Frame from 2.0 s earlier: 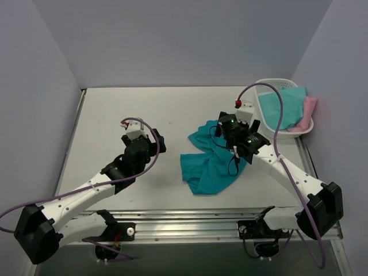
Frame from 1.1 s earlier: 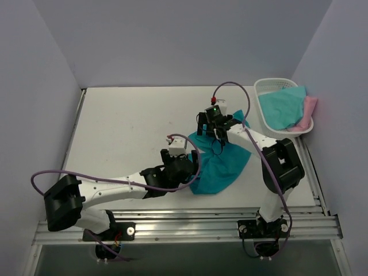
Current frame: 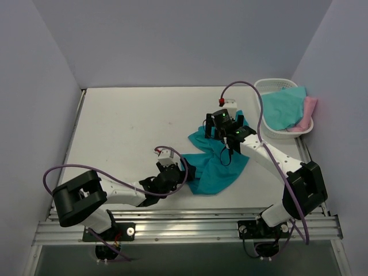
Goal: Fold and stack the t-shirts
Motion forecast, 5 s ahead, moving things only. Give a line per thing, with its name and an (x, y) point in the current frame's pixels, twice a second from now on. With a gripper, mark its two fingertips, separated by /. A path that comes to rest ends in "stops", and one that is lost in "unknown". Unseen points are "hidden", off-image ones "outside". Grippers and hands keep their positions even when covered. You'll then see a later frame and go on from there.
teal t-shirt: (216, 156) (216, 156) (216, 156) (212, 157) (176, 160) (174, 161) (173, 161) (172, 160) (174, 158) (178, 162) (181, 161)
left gripper: (162, 168)/(193, 172) (163, 168)/(194, 171) (174, 168)/(191, 171) (179, 167)/(182, 167) (154, 157)/(157, 157) (151, 169)/(154, 169) (151, 169)/(154, 170) (150, 169)/(154, 170) (149, 169)/(152, 169) (145, 159)/(149, 160) (133, 127)/(136, 129)
right gripper: (208, 129)/(240, 125) (209, 130)/(241, 126) (210, 131)/(242, 126) (208, 131)/(240, 127) (185, 130)/(215, 127) (153, 125)/(180, 120) (152, 129)/(175, 124) (160, 130)/(165, 130) (190, 121)/(193, 121) (222, 140)/(225, 139) (240, 160)/(241, 158)

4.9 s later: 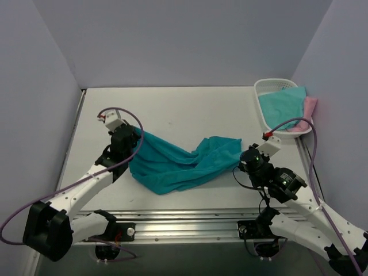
teal t-shirt: (182, 163) (178, 142) (176, 145) stops
left gripper: (135, 130)/(137, 132) (122, 103)/(125, 104) (119, 107)/(121, 109) (132, 121)/(135, 123) (132, 129)/(135, 131) (136, 132)/(138, 134) stops
right gripper: (240, 160)/(242, 158) (235, 165)/(236, 163) (220, 150)/(253, 159) (180, 117)/(210, 118) (180, 107)/(205, 110) (180, 111)/(205, 113) (187, 114)/(191, 115) (188, 116)/(191, 117) (180, 116)/(201, 118) (184, 121)/(186, 122) (188, 118)/(191, 118)

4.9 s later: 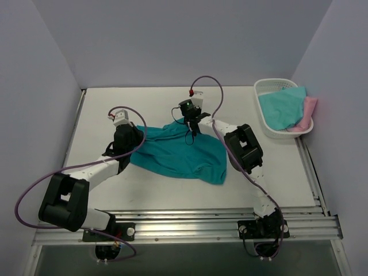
teal t-shirt: (179, 149) (176, 128) (179, 148) (186, 153) (190, 156) (190, 178) (190, 165) (191, 146) (182, 139) stops
left gripper: (140, 132)/(143, 134) (123, 115)/(125, 118) (83, 127)/(85, 130) (64, 133)/(66, 136) (60, 143)/(63, 146) (32, 192)/(35, 195) (90, 121)/(93, 124) (127, 97)/(130, 99) (108, 85)/(135, 87) (116, 107)/(149, 107) (116, 149)/(151, 148)
right gripper: (185, 119)/(187, 120) (215, 108)/(218, 106) (271, 103)/(274, 100) (294, 92)/(297, 89) (313, 96)/(316, 93) (347, 109)/(350, 107) (276, 89)/(279, 87) (229, 97)/(231, 95) (215, 85)/(242, 91) (218, 99)/(251, 108) (230, 140)/(263, 151)

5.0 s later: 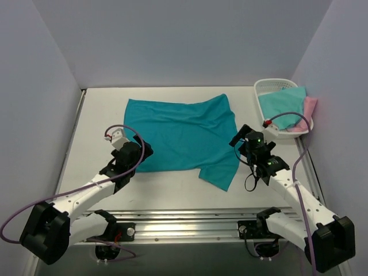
teal t-shirt: (182, 139) (182, 139) (182, 138) (182, 138) (189, 142) (190, 157) (131, 168) (115, 167) (154, 150) (199, 123) (203, 120)
left gripper: (116, 152)/(151, 151) (116, 168)/(149, 165) (122, 166)/(151, 163) (137, 164)/(146, 164) (137, 154)/(140, 156) (122, 141)/(125, 143) (102, 121)/(105, 123) (118, 108)/(121, 110) (167, 93)/(170, 95) (166, 88)/(168, 90) (166, 103)/(169, 104)
right gripper: (231, 144)/(264, 155) (225, 167)/(251, 177) (216, 160)/(238, 170) (226, 166)/(232, 167) (244, 152)/(246, 150) (277, 140)/(279, 138) (300, 118)/(302, 117) (248, 121)/(261, 125) (204, 129)/(225, 139) (217, 126)/(238, 137) (203, 139)/(225, 148)

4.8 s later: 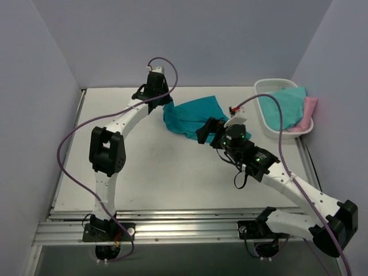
teal t-shirt: (203, 120) (202, 120) (201, 120) (198, 124) (201, 128) (196, 157) (189, 169) (184, 153) (183, 148) stops
left gripper: (168, 100)/(171, 101) (162, 108)/(165, 109) (158, 108)/(160, 108) (155, 111)/(158, 112) (142, 101)/(145, 103) (133, 106)/(135, 108) (147, 113)/(150, 114) (125, 93)/(147, 93) (114, 99)/(144, 99) (117, 113)/(148, 113) (120, 119)/(151, 120)
right gripper: (199, 138)/(221, 146) (212, 142)/(232, 151) (208, 133)/(227, 144) (208, 145)/(210, 147) (248, 130)/(250, 129) (261, 124)/(263, 122) (231, 125)/(234, 124) (217, 92)/(238, 97) (215, 98)/(243, 105) (212, 110)/(236, 116) (212, 113)/(230, 118)

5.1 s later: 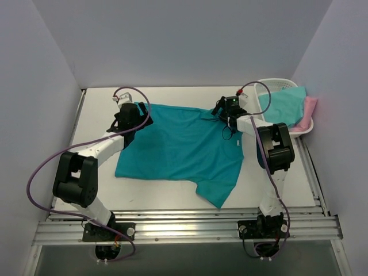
teal t-shirt: (183, 148) (183, 148) (183, 147) (183, 147) (183, 147) (187, 143) (189, 139) (189, 138) (188, 140) stops
left gripper: (120, 120)/(151, 121) (120, 120)/(151, 121) (120, 120)/(151, 121) (120, 120)/(151, 121) (122, 121)/(152, 122) (124, 122)/(155, 124) (128, 122)/(158, 125) (117, 121)/(149, 122) (124, 108)/(153, 107) (132, 100)/(159, 98) (132, 96)/(159, 93)
right gripper: (213, 113)/(229, 118) (221, 114)/(224, 116) (222, 115)/(224, 116) (222, 112)/(224, 113) (217, 103)/(220, 105) (222, 95)/(224, 96) (226, 82)/(240, 95) (222, 71)/(240, 84) (222, 116)/(241, 127) (222, 122)/(240, 132) (224, 123)/(241, 134)

